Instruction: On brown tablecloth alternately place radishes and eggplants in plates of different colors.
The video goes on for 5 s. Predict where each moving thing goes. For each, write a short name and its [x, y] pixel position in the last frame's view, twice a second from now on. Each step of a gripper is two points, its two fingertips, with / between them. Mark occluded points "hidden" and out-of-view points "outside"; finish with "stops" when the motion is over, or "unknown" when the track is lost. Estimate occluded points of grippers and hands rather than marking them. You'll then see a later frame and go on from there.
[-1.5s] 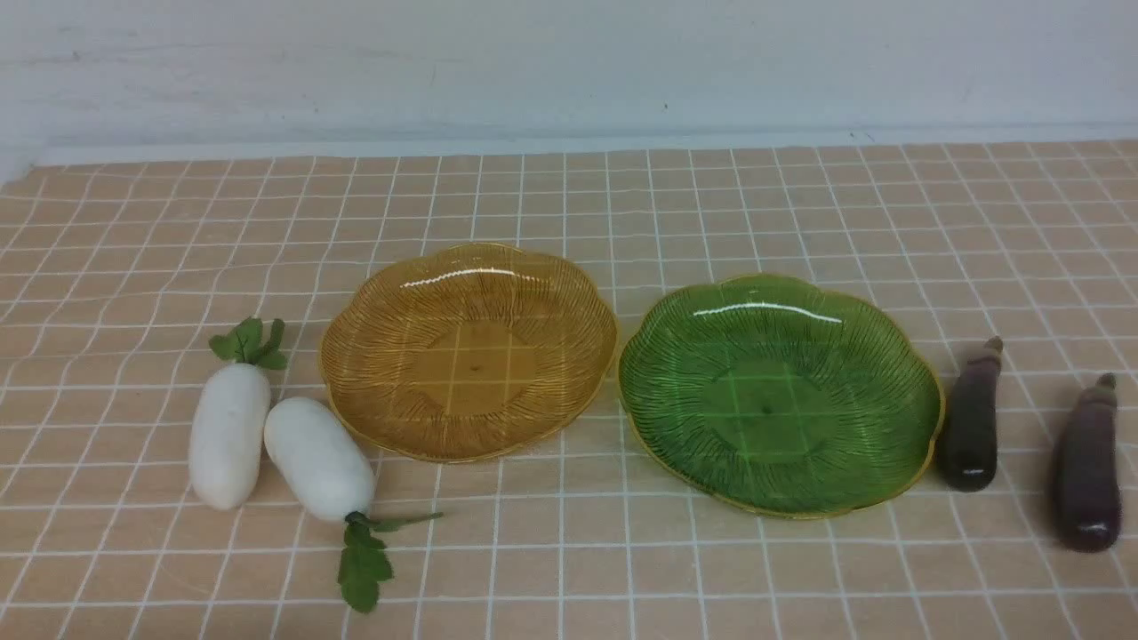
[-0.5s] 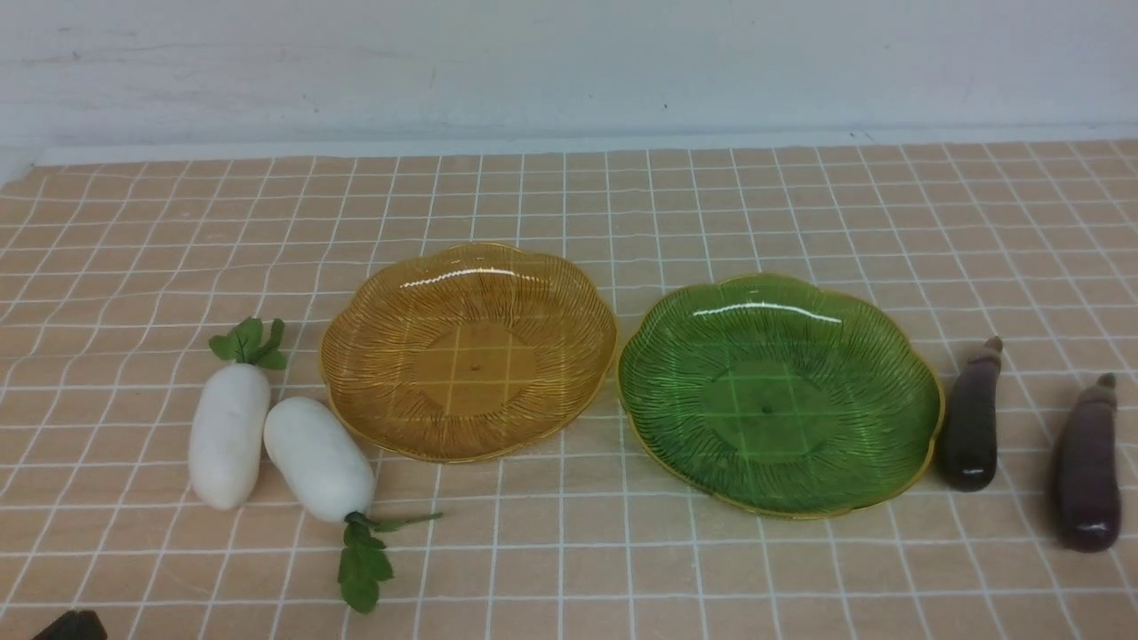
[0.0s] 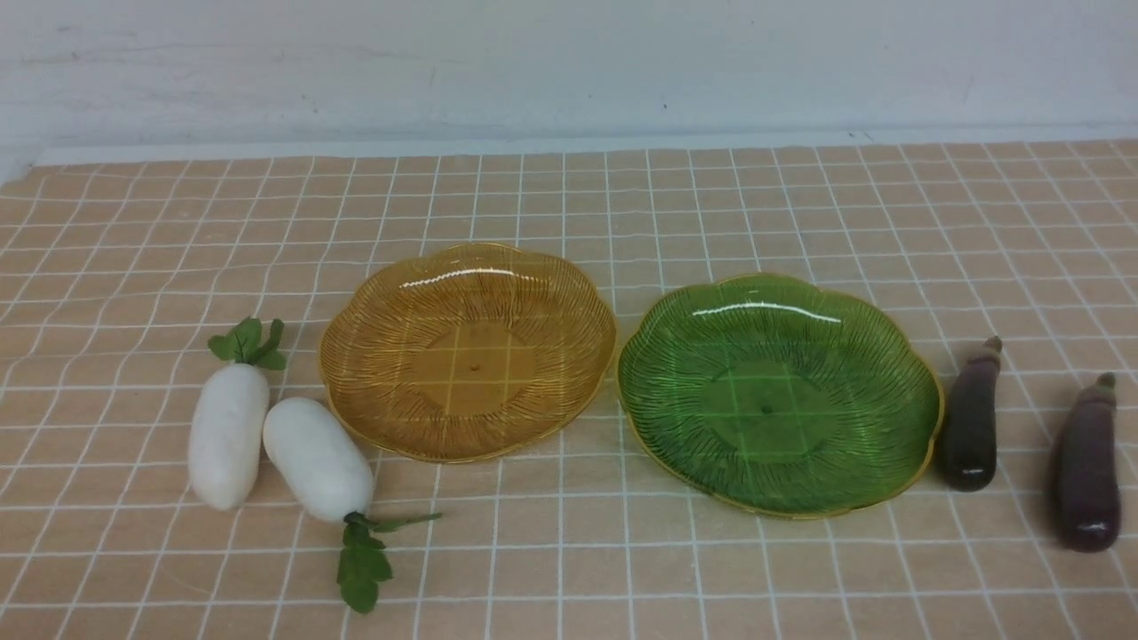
white radish with short leaves: [231, 421] [231, 421] [231, 421] [231, 421] [231, 421] [216, 412] [256, 372] [416, 306] [478, 329] stops
robot's left gripper: outside [215, 434]/[215, 434] [191, 380]/[191, 380] [197, 351]/[213, 349] [192, 376]/[277, 363] [215, 401]/[283, 389] [192, 319]/[242, 310] [418, 281]/[467, 268] [374, 283]/[437, 274] [234, 409]/[234, 409] [275, 466]/[328, 450]

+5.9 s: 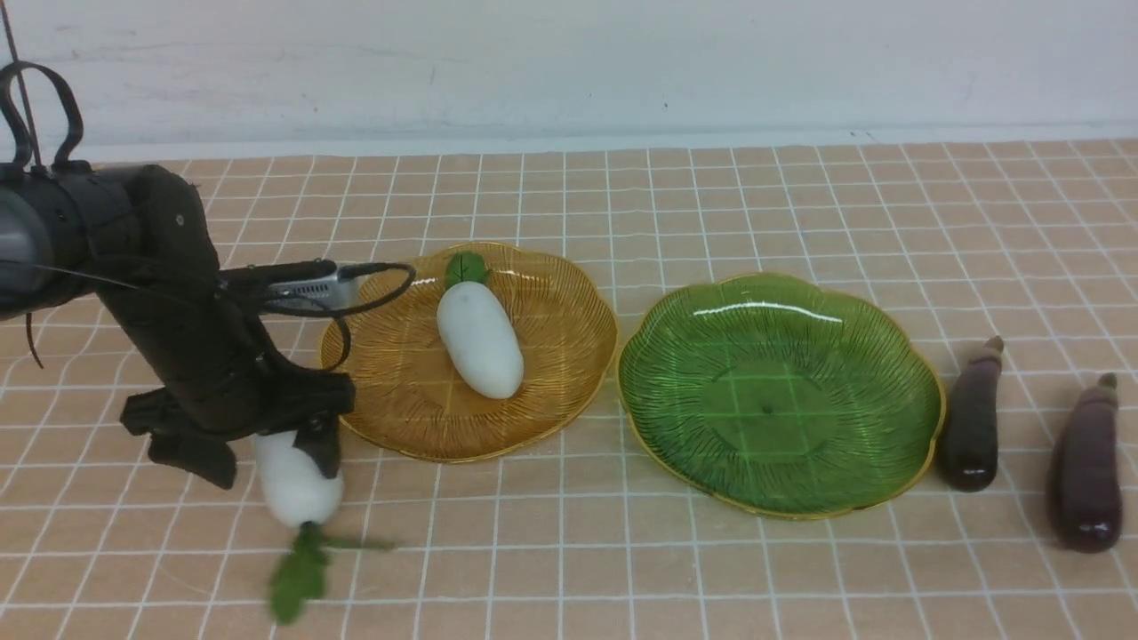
white radish with long leaves: [299, 491] [256, 488] [229, 485] [236, 467] [321, 418] [406, 369] [417, 359] stops
dark purple eggplant: [971, 421] [971, 421] [971, 421] [971, 421] [971, 421] [971, 421] [971, 421] [971, 421] [979, 412] [1021, 366] [793, 357]
robot's left gripper: [255, 477]/[345, 465] [174, 482]/[264, 485] [212, 473]/[296, 473] [222, 444]/[279, 444] [369, 295]/[415, 273] [361, 351]/[424, 335] [254, 265]/[254, 265] [141, 397]/[141, 397] [126, 472]/[126, 472] [117, 471]/[117, 471] [123, 451]/[123, 451]
robot's right gripper: outside outside outside outside outside outside [1131, 346]/outside [1000, 330]/[1064, 342] [952, 361]/[1022, 380] [972, 342]/[1003, 350] [747, 288]/[779, 294]

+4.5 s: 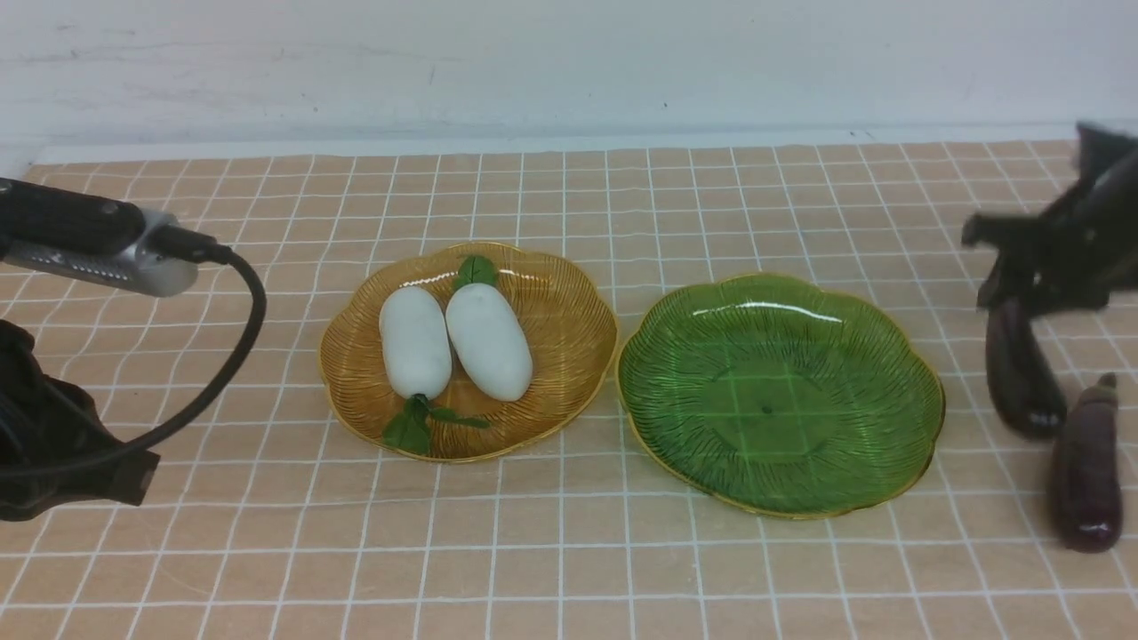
dark purple eggplant: [1021, 366] [793, 357] [704, 400] [697, 398] stops
purple eggplant: [1086, 469] [1086, 469] [1086, 469] [1086, 469] [1086, 469] [1041, 417] [849, 394] [767, 385] [756, 384] stops
robot's left gripper: [117, 471]/[117, 471] [123, 451]/[123, 451] [125, 443]/[125, 443] [134, 455]/[134, 455] [136, 452]/[136, 452] [135, 452]/[135, 453] [134, 457]/[134, 457] [135, 455]/[135, 456] [147, 431]/[147, 431] [35, 444]/[36, 444] outside
robot's right gripper: [972, 342]/[1003, 350] [747, 288]/[779, 294] [846, 278]/[904, 269] [1136, 405]/outside [1079, 433]/[1118, 441] [862, 288]/[895, 297] [794, 292]/[851, 303] [947, 88]/[996, 86] outside outside outside

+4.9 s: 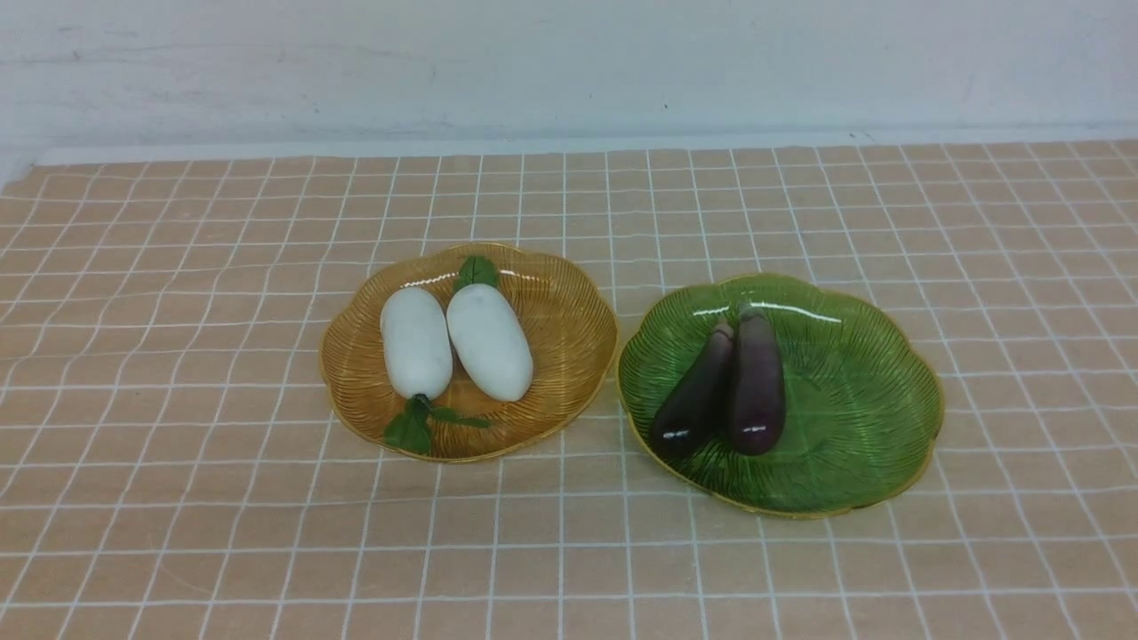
robot's left gripper: outside outside [13, 610]/[13, 610] outside stops

